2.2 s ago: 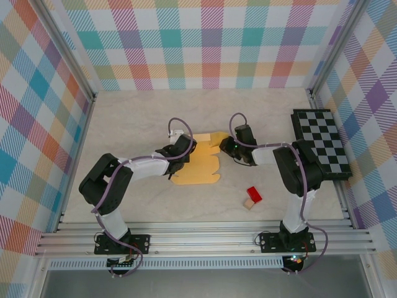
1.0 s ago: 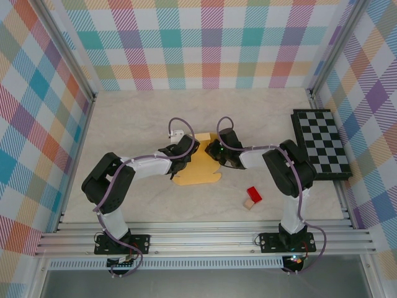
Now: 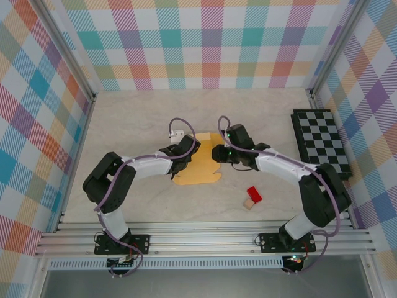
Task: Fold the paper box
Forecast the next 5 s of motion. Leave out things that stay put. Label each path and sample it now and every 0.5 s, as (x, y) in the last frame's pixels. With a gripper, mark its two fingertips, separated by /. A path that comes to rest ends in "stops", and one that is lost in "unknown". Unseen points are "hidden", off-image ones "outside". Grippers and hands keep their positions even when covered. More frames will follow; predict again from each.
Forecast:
yellow paper box: (198, 159) (199, 159) (199, 158) (199, 158) (198, 158) (196, 159) (197, 156) (202, 154) (208, 151) (207, 154) (206, 157)
robot's left gripper: (177, 150)/(178, 150) (177, 149)/(177, 149) (177, 149)/(177, 149) (177, 149)/(177, 149) (177, 148)/(178, 148) (178, 148)/(178, 148) (180, 147)/(181, 147) (182, 147)/(182, 147) (186, 147)/(187, 147) stops
robot's right gripper: (214, 154)/(217, 154) (217, 164)/(219, 165) (226, 153)/(230, 154) (230, 139)/(237, 136) (221, 147)/(227, 144) (219, 149)/(225, 145) (209, 148)/(213, 142) (208, 142)/(215, 138) (211, 136)/(216, 134) (216, 138)/(217, 137) (218, 142)/(220, 142)

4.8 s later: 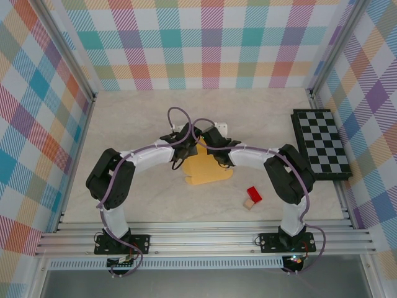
yellow paper box: (205, 157) (207, 156) (206, 155) (205, 154) (204, 152) (203, 150) (203, 150) (201, 148) (201, 148) (200, 150) (198, 153)
robot's left gripper: (186, 149)/(187, 148) (186, 149)/(186, 149) (185, 148)/(185, 148) (184, 148)/(185, 148) (181, 147)/(187, 146) (179, 144)/(188, 143) (182, 147)/(190, 148) (186, 144)/(186, 144) (183, 145)/(184, 145) (181, 148)/(182, 148) (178, 149)/(178, 149)

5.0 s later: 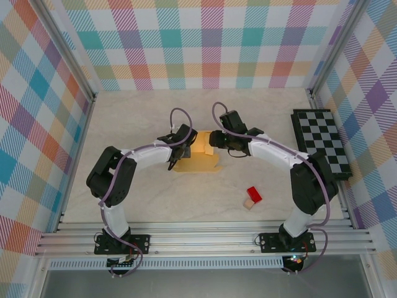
yellow paper box: (198, 153) (199, 151) (203, 152) (207, 152) (206, 152) (203, 154) (200, 158) (201, 159) (201, 159) (203, 160) (205, 163)
robot's left gripper: (178, 149)/(178, 149) (179, 150)/(179, 150) (184, 152)/(184, 151) (185, 154)/(186, 153) (184, 155)/(185, 155) (182, 152)/(182, 152) (182, 148)/(183, 148) (185, 148)/(186, 148) (186, 147)/(186, 147) (181, 151)/(189, 153) (171, 141)/(184, 141)
robot's right gripper: (212, 140)/(221, 141) (211, 140)/(216, 140) (217, 139)/(217, 139) (216, 139)/(219, 140) (218, 139)/(227, 141) (215, 140)/(225, 140) (218, 130)/(229, 130) (215, 137)/(225, 138) (215, 139)/(225, 141) stops

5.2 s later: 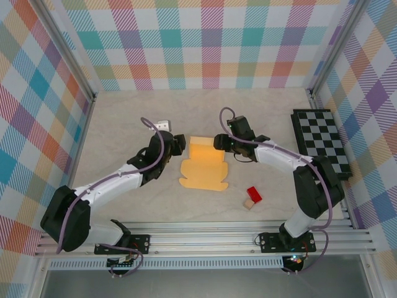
yellow paper box: (205, 164) (205, 165) (203, 164) (203, 163) (203, 160) (203, 159) (203, 159) (203, 159) (203, 156) (203, 151) (202, 149)
robot's left gripper: (168, 138)/(181, 136) (184, 145)/(192, 143) (185, 144)/(191, 143) (190, 142)/(193, 142) (192, 140)/(192, 140) (191, 139)/(191, 138) (186, 137)/(188, 136) (168, 148)/(170, 148) (156, 160)/(160, 159) (152, 165)/(157, 164) (156, 163)/(162, 161)
robot's right gripper: (217, 142)/(227, 144) (217, 145)/(228, 145) (217, 145)/(226, 145) (220, 144)/(225, 144) (222, 142)/(225, 143) (223, 141)/(226, 142) (222, 141)/(228, 142) (215, 139)/(225, 133) (202, 147)/(207, 126) (217, 126)/(230, 115) (222, 128)/(237, 123)

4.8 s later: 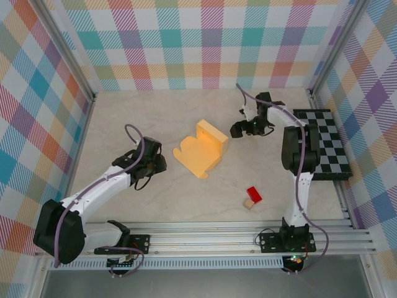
yellow paper box: (202, 149) (202, 149) (202, 149) (202, 149) (202, 149) (202, 148) (203, 145) (204, 145) (206, 142) (208, 139) (210, 134)
robot's left gripper: (155, 164)/(161, 163) (157, 162)/(163, 160) (160, 163)/(166, 161) (162, 164)/(167, 162) (163, 166)/(171, 163) (173, 166)/(181, 160) (178, 166)/(184, 159) (180, 152)/(187, 145) (183, 165)/(191, 157) (189, 154)/(190, 153) (194, 128)/(194, 128)
robot's right gripper: (232, 136)/(246, 133) (209, 125)/(224, 116) (218, 141)/(234, 134) (222, 139)/(238, 134) (222, 143)/(238, 139) (225, 141)/(241, 140) (228, 137)/(244, 137) (228, 137)/(244, 137) (228, 137)/(244, 137) (228, 138)/(244, 138) (234, 130)/(251, 131)

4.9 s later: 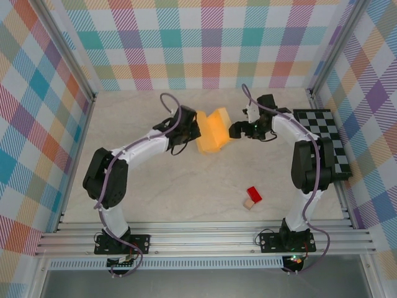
yellow paper box: (213, 130) (199, 151) (195, 155) (196, 156) (197, 159) (201, 159) (202, 161) (202, 163) (202, 168) (198, 167) (199, 164)
robot's left gripper: (194, 132)/(195, 132) (190, 132)/(190, 132) (190, 139)/(190, 140) (191, 141)/(191, 141) (193, 139)/(193, 140) (194, 147)/(194, 148) (195, 146)/(195, 147) (200, 151)/(200, 152) (202, 155)/(202, 155) (185, 134)/(191, 143) (150, 131)/(163, 126)
robot's right gripper: (231, 135)/(248, 136) (244, 120)/(262, 118) (220, 139)/(225, 132) (213, 142)/(217, 135) (208, 148)/(211, 139) (227, 138)/(230, 125) (215, 156)/(215, 143) (213, 155)/(213, 145) (213, 158)/(213, 153) (213, 159)/(213, 158) (215, 156)/(215, 156)

